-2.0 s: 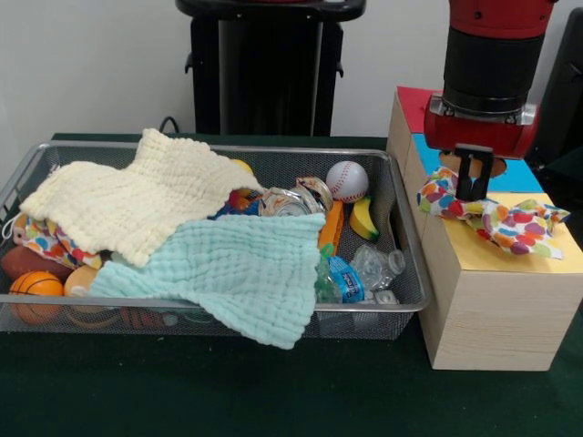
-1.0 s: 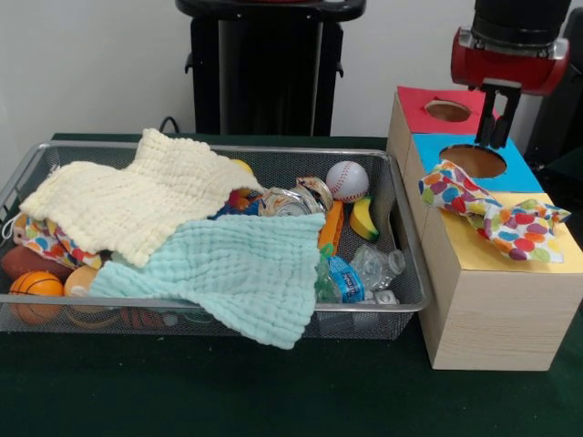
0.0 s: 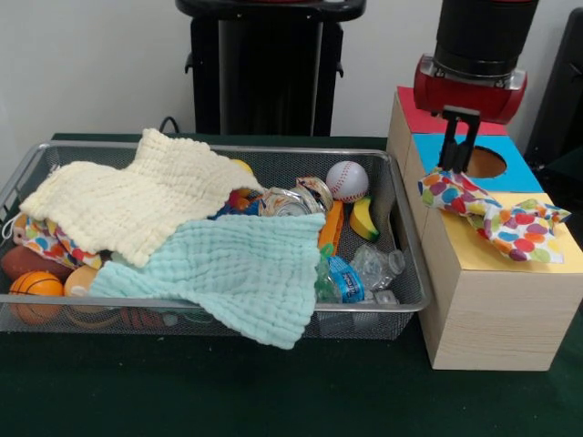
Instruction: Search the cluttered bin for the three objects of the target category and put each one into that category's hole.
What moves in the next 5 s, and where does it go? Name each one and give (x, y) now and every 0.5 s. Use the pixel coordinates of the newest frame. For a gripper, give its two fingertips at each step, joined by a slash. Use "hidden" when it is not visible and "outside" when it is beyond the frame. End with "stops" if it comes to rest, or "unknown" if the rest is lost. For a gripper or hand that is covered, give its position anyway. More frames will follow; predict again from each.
gripper: (444, 169)/(444, 169) (419, 184)/(419, 184) (419, 189)/(419, 189) (419, 189)/(419, 189) (425, 185)/(425, 185) (427, 181)/(427, 181) (427, 183)/(427, 183) (432, 171)/(432, 171) (432, 141)/(432, 141) (415, 106)/(415, 106) (403, 95)/(403, 95)

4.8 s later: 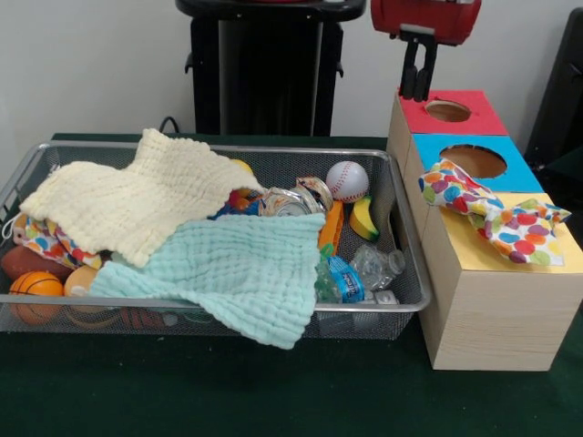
gripper: (407, 98)/(407, 98) (392, 85)/(390, 84) (404, 85)/(366, 78) (409, 96)/(369, 89) (421, 140)/(380, 132) (452, 183)/(411, 180) (486, 190)/(447, 195) (501, 179)/(463, 188) (501, 191)/(468, 202) (499, 199)/(469, 210) (500, 197)/(469, 210)

